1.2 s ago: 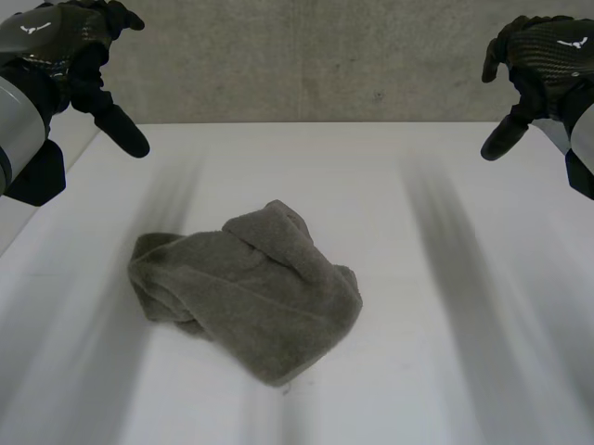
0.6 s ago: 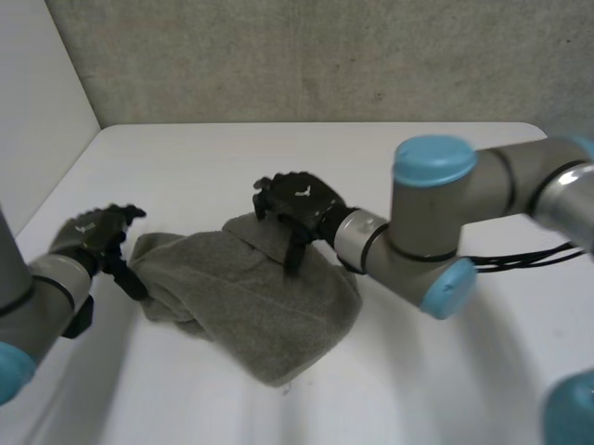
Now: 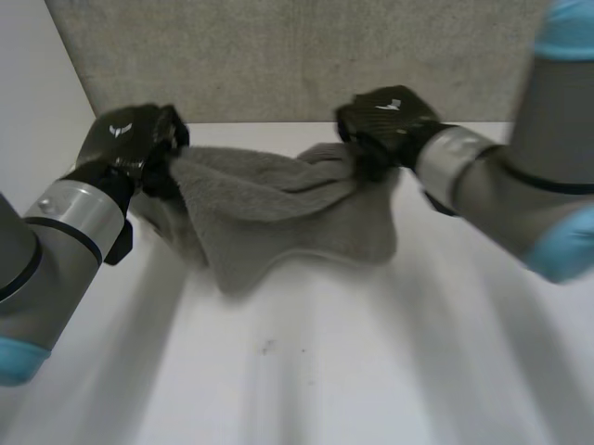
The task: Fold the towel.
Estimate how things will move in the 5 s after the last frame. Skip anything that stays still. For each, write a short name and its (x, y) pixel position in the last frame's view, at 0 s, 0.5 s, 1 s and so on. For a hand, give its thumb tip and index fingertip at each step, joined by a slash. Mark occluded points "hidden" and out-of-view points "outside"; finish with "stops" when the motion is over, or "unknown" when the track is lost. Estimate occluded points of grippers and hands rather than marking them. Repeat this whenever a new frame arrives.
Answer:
gray towel: (266, 210) (345, 352) (343, 365) (344, 366) (349, 354) (355, 330) (363, 318) (346, 158) (314, 170) (302, 213) (303, 224)
left robot hand: (175, 193)/(181, 159) (219, 370)/(259, 266) (196, 350)/(228, 255) (176, 375)/(199, 329) (179, 356)/(199, 317) (192, 349)/(218, 265) (198, 350)/(214, 297) (151, 107)/(157, 89) (159, 181)/(165, 165) (159, 264)/(168, 247) (141, 270)/(151, 251)
right robot hand: (373, 177)/(353, 156) (469, 329)/(397, 248) (424, 297)/(386, 221) (399, 298)/(372, 260) (407, 266)/(387, 250) (431, 223)/(408, 202) (474, 210)/(444, 178) outside (429, 264)/(405, 237) (442, 274)/(420, 245) (463, 289)/(445, 256)

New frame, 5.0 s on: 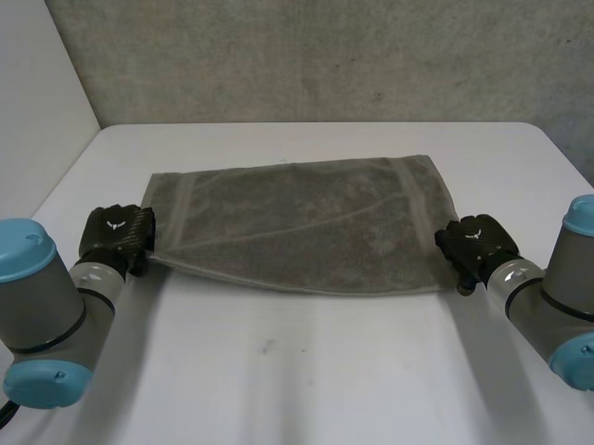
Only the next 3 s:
gray towel: (303, 225) (303, 225) (303, 224) (303, 223) (307, 221) (313, 226) (327, 255)
left robot hand: (139, 271)/(149, 251) (139, 272)/(149, 253) (138, 273)/(149, 253) (137, 273)/(148, 253) (134, 275)/(145, 255) (128, 276)/(141, 255) (115, 271)/(132, 245)
right robot hand: (465, 290)/(446, 257) (455, 294)/(436, 249) (455, 284)/(442, 244) (459, 270)/(453, 240) (483, 262)/(472, 236) (509, 258)/(491, 234) (544, 266)/(510, 242)

